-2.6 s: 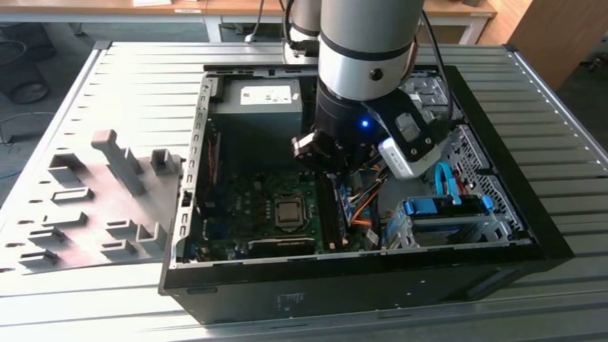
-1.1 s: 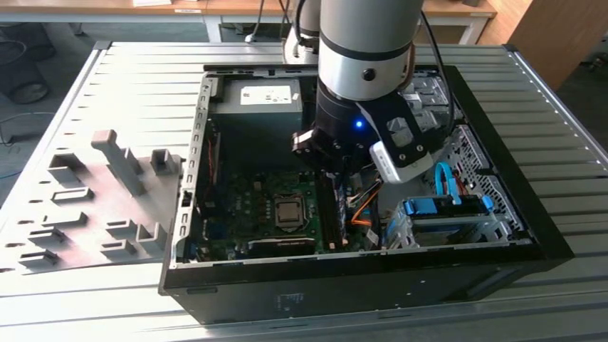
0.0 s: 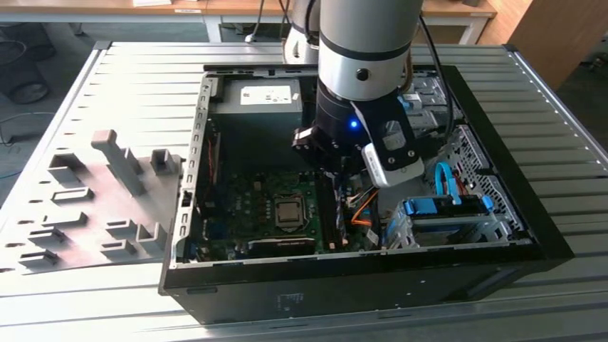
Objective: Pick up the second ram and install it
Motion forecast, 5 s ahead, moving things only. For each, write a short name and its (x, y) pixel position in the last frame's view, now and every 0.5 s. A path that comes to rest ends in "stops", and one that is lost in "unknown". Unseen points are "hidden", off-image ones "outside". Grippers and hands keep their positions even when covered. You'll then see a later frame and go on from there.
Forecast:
blue RAM stick: (337, 178) (337, 178) (337, 177) (336, 176) (335, 175) (332, 179) (330, 182) (330, 182) (330, 185) (332, 189) (334, 194)

